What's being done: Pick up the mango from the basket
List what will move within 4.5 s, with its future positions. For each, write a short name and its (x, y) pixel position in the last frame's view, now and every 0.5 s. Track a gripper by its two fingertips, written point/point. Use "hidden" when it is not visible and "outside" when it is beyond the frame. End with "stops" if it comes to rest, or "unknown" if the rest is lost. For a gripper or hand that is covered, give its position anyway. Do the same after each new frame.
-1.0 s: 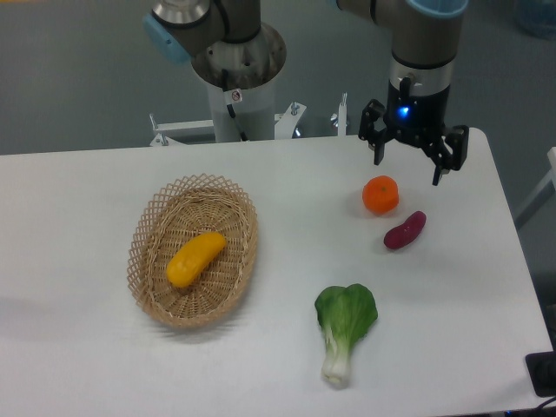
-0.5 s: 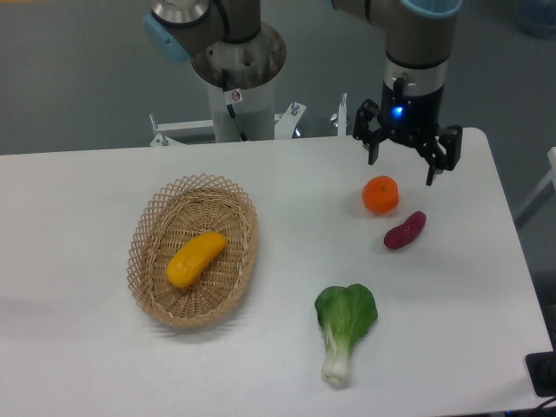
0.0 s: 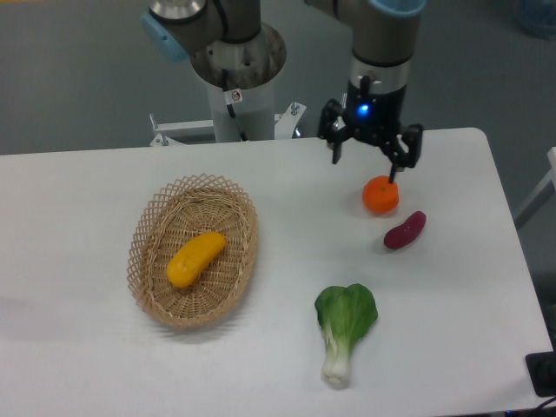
yellow mango: (195, 259) (195, 259) (195, 259) (195, 259) (195, 259) (195, 259) (196, 261) (209, 262) (264, 255) (328, 240)
gripper: (391, 177)/(338, 159) (330, 204)/(279, 189) (291, 232)/(243, 214) (233, 252)/(193, 227) (214, 265)/(178, 239) (212, 268)/(177, 243) (207, 270)/(184, 256) (204, 272)/(186, 261) (250, 272)/(230, 263) (339, 245)/(316, 234)

